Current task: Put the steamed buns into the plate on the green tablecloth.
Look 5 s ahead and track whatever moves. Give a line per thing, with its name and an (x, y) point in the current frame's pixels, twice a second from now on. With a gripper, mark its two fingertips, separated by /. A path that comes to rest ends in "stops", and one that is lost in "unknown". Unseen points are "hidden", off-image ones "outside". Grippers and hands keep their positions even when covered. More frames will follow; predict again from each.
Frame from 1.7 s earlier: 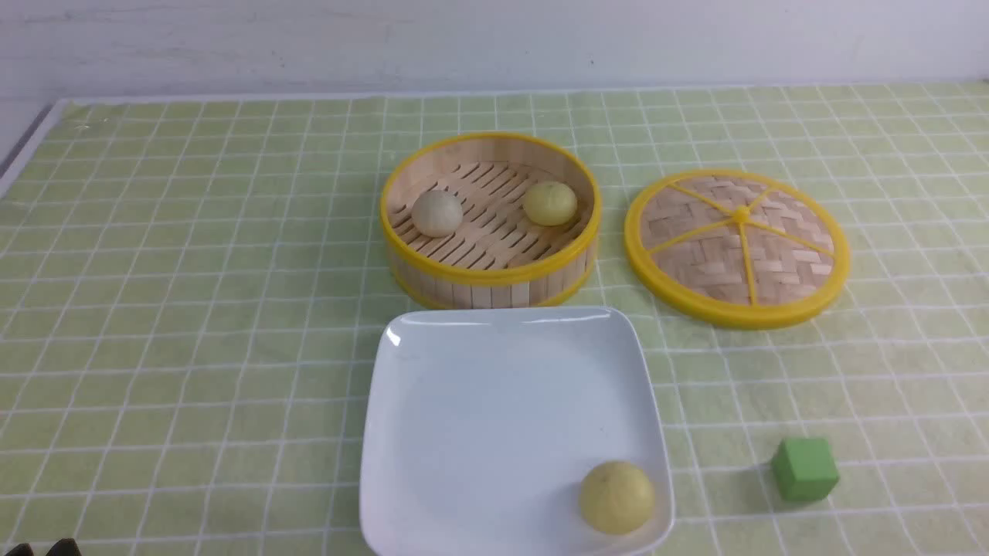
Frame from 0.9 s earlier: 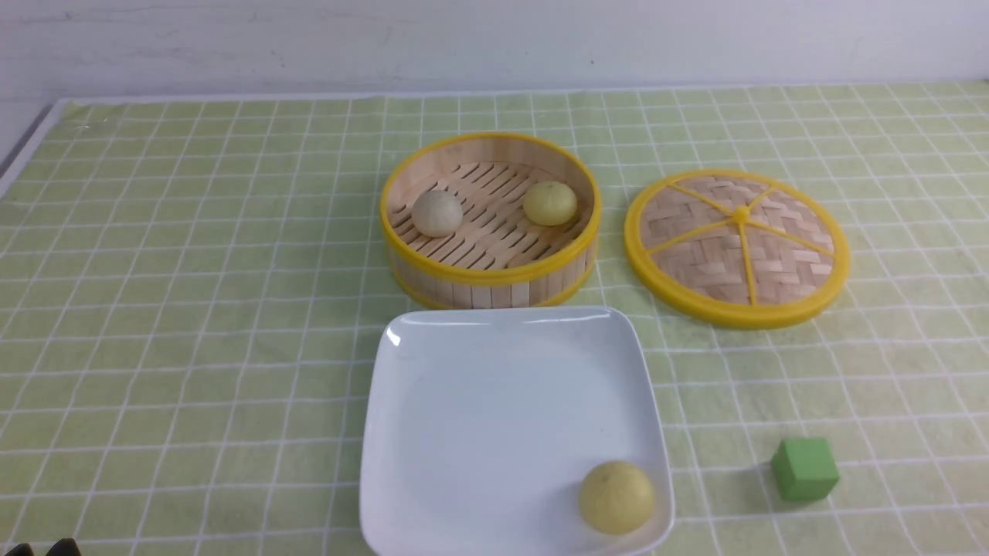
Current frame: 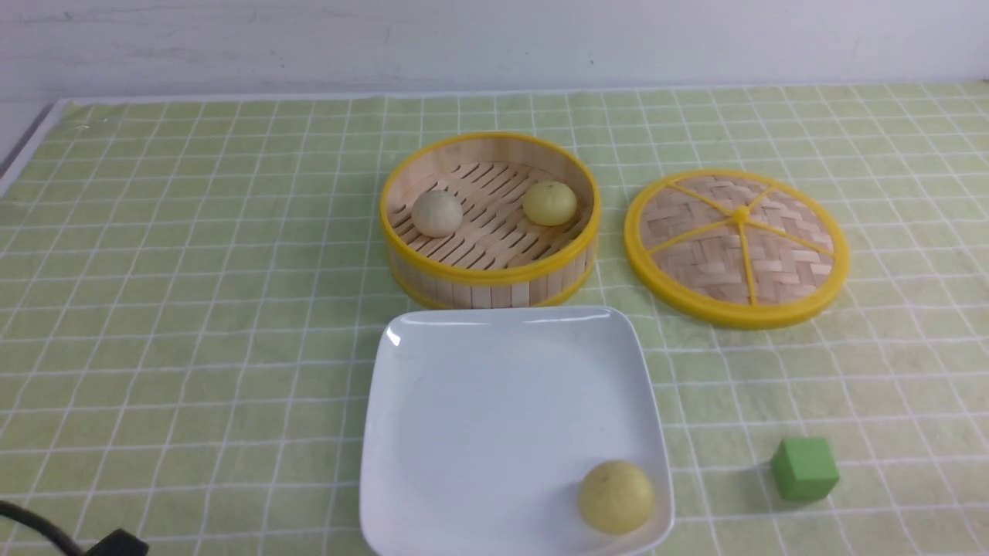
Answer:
yellow steamed bun: (550, 202) (550, 202) (550, 202) (550, 202) (550, 202) (576, 234) (607, 273) (595, 367) (590, 403) stops
robot's left gripper: outside/(113, 550) (74, 488)/(77, 477) outside (171, 528)/(175, 526) (156, 545)/(187, 532) (154, 546)/(189, 532) (154, 530)/(189, 516) (132, 530)/(169, 518) (149, 469)/(165, 464) (369, 308)/(370, 308) (414, 168)/(451, 160)
robot's right gripper: outside outside (987, 470)/outside (643, 292)/(673, 285) (534, 180)/(562, 169) (549, 195)/(552, 194) (600, 250)/(603, 249) (551, 374)/(587, 361) (742, 193)/(742, 192) (952, 449)/(953, 449) (956, 500)/(957, 499)

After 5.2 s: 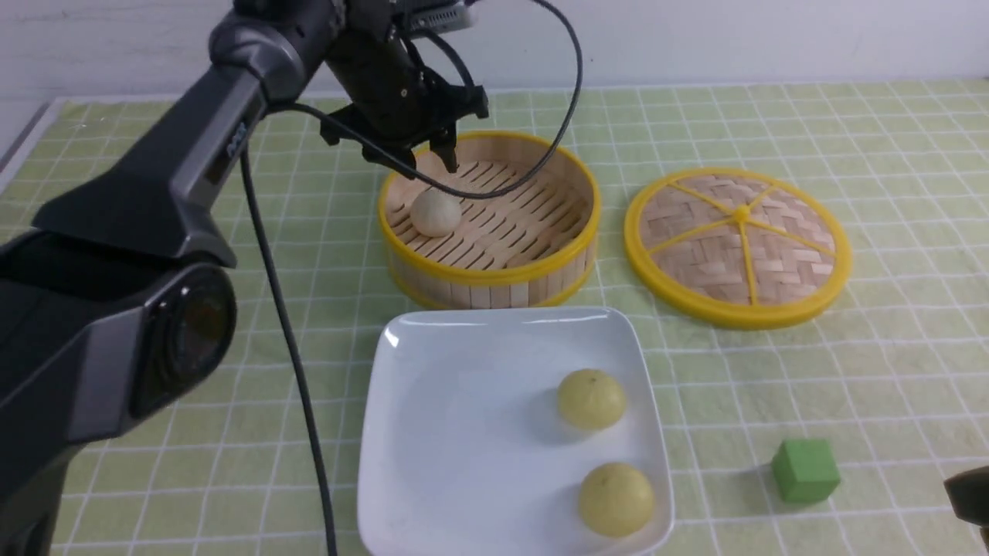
white steamed bun: (437, 213) (442, 212) (442, 93) (447, 209) (451, 324) (456, 440) stops
robot's left gripper: (416, 170)/(453, 164) (432, 203)/(440, 202) (442, 79)/(445, 78) (481, 413)/(491, 414) (421, 362)/(479, 370) (404, 334)/(463, 345) (423, 340)/(441, 343) (424, 343)/(432, 345) (394, 357)/(403, 359) (349, 262)/(360, 267) (349, 398)/(359, 400)
robot's right gripper: (955, 497)/(956, 497) (952, 492)/(954, 491) (974, 519)/(977, 518) (980, 525)/(984, 524) outside outside outside outside outside outside outside

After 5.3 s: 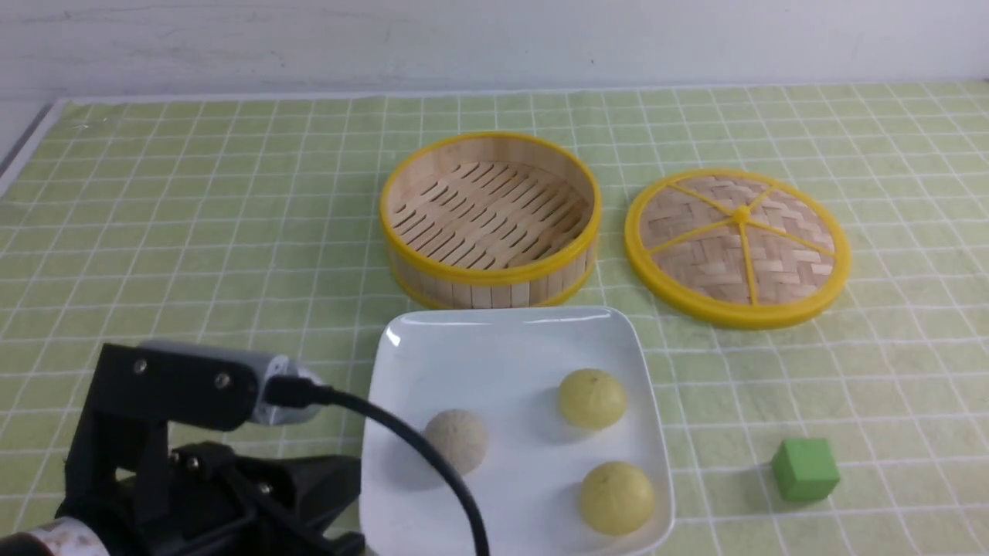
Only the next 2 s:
robot's left gripper: (342, 469)/(352, 471) (161, 472)/(174, 473) outside outside outside

